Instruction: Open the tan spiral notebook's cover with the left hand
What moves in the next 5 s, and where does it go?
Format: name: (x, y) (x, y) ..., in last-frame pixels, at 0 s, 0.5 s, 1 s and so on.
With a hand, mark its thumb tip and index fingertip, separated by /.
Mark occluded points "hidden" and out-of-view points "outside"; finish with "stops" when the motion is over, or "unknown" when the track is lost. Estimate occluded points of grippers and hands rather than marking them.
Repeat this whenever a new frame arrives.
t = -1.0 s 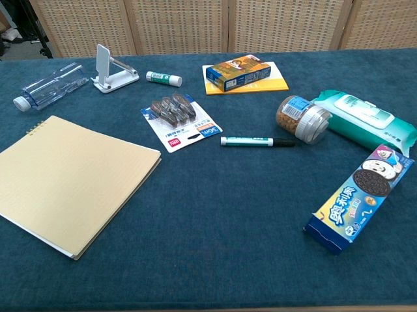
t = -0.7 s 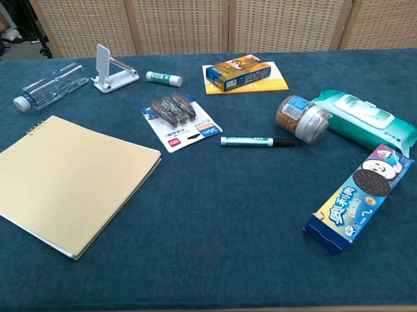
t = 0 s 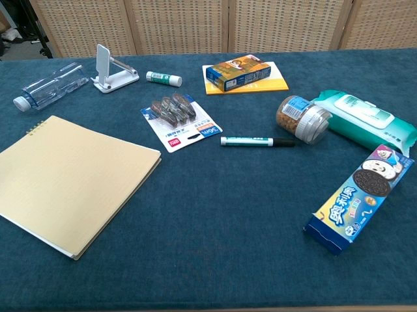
tan spiral notebook: (63, 177) (63, 177) (63, 177) (63, 177) (62, 177) (62, 176) (61, 175) (61, 174) (58, 174) (49, 171) (25, 150)
left robot hand: outside (23, 252)/(81, 153) (52, 262)/(112, 180) (60, 265)/(113, 203) (70, 261)/(116, 207) (76, 257)/(111, 215) (79, 247)/(98, 224) (76, 234)/(82, 228) (59, 211)/(65, 204) (1, 131)/(6, 122) outside

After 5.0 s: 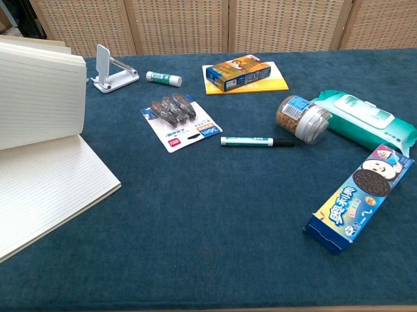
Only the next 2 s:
tan spiral notebook: (25, 150) (12, 134) (9, 135) (9, 147) (8, 146)

